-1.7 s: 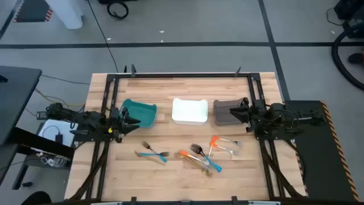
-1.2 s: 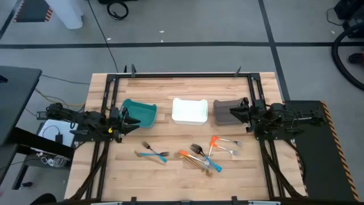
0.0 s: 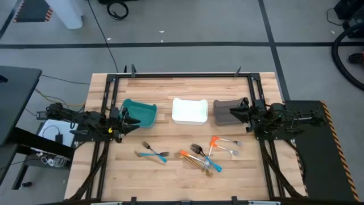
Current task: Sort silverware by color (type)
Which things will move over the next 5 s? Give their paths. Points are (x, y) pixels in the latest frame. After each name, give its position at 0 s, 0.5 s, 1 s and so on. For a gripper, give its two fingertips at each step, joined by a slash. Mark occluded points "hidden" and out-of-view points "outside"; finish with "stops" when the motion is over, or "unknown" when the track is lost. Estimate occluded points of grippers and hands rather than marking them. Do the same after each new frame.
robot's left gripper: (140, 122)/(140, 126) (140, 122)/(140, 126) (140, 122)/(139, 126) (133, 110)/(133, 115) (132, 106)/(132, 112) (133, 104)/(134, 110) (137, 108)/(138, 113) (142, 110)/(143, 115) stops
robot's right gripper: (230, 112)/(229, 109) (230, 112)/(229, 109) (230, 112)/(229, 109) (231, 109)/(231, 107) (235, 97)/(235, 95) (226, 100)/(227, 98) (210, 106)/(211, 104) (196, 114)/(197, 112) (190, 126)/(191, 123) (205, 142)/(206, 139) (222, 146)/(223, 144)

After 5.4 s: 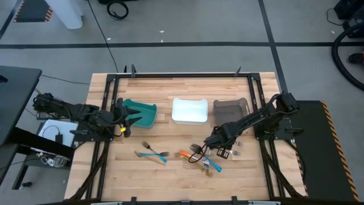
orange-handled fork: (226, 140) (228, 141) (229, 141) (229, 141) (229, 141) (229, 141) (229, 141) (231, 139) (232, 136) (232, 121) (233, 107)
robot's right gripper: (228, 145)/(229, 143) (231, 144)/(232, 142) (230, 142)/(232, 139) (231, 143)/(234, 139) (233, 141)/(235, 136) (230, 144)/(232, 139) (232, 144)/(232, 141) (233, 142)/(233, 142) (234, 139)/(234, 139) (235, 123)/(236, 123) (236, 107)/(236, 107)

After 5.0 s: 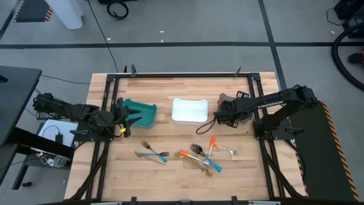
orange-handled fork: (233, 107) (232, 110) (231, 113) (230, 116) (229, 119) stops
robot's right gripper: (236, 107)/(236, 107) (238, 109)/(238, 109) (234, 115)/(234, 114) (233, 115)/(233, 115) (233, 119)/(233, 119) (233, 117)/(234, 113) (222, 124)/(223, 120) (218, 139)/(219, 135) (222, 149)/(224, 146) (225, 150)/(227, 147) (228, 151)/(228, 150)

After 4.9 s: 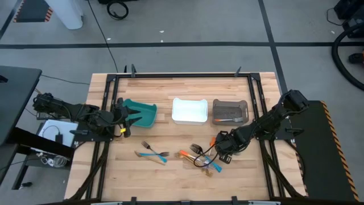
orange-handled fork: (225, 148) (230, 149) (238, 149) (235, 137) (233, 121) (231, 118) (230, 118) stops
robot's left gripper: (141, 112)/(142, 117) (141, 112)/(142, 117) (141, 112)/(142, 117) (141, 112)/(142, 117) (141, 112)/(142, 117) (141, 112)/(142, 117) (141, 112)/(142, 117) (141, 112)/(142, 117) (141, 112)/(142, 117) (142, 117)/(142, 123) (141, 121)/(142, 127)
robot's right gripper: (227, 151)/(228, 150) (232, 150)/(232, 150) (240, 151)/(240, 150) (236, 138)/(236, 138) (233, 118)/(233, 118) (234, 115)/(234, 115) (231, 117)/(231, 117) (232, 120)/(232, 119) (231, 121)/(232, 117) (228, 117)/(229, 114) (225, 113)/(226, 110)

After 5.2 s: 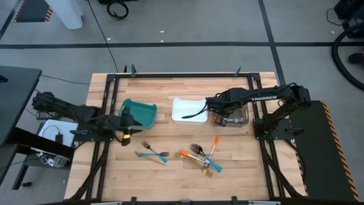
gold fork: (149, 158) (149, 158) (149, 158) (149, 158) (149, 158) (149, 158) (149, 158) (149, 158) (148, 157) (147, 156) (142, 147)
robot's left gripper: (143, 126)/(143, 131) (142, 136)/(142, 141) (140, 146)/(140, 151) (142, 152)/(141, 156) (148, 154)/(147, 159) (151, 156)/(150, 161) (150, 157)/(149, 162) (150, 157)/(149, 162) (148, 160)/(148, 160) (147, 158)/(147, 158) (146, 150)/(146, 150)
robot's right gripper: (223, 112)/(225, 109) (211, 114)/(212, 110) (194, 113)/(195, 109) (185, 119)/(187, 116) (184, 120)/(186, 117) (185, 124)/(187, 121) stops

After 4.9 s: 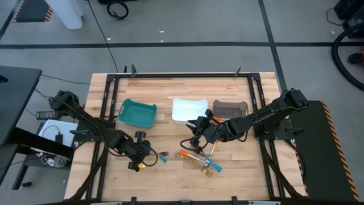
gold fork: (143, 149) (138, 137) (132, 124) (131, 114) (131, 108) (133, 108) (135, 110) (136, 114) stops
robot's left gripper: (146, 153)/(146, 153) (144, 140)/(144, 140) (140, 127)/(140, 127) (139, 116)/(139, 117) (137, 109)/(137, 109) (137, 109)/(137, 110) (138, 113)/(138, 113) (140, 114)/(140, 114) (139, 116)/(139, 117) (140, 116)/(140, 118) (141, 114)/(142, 119)

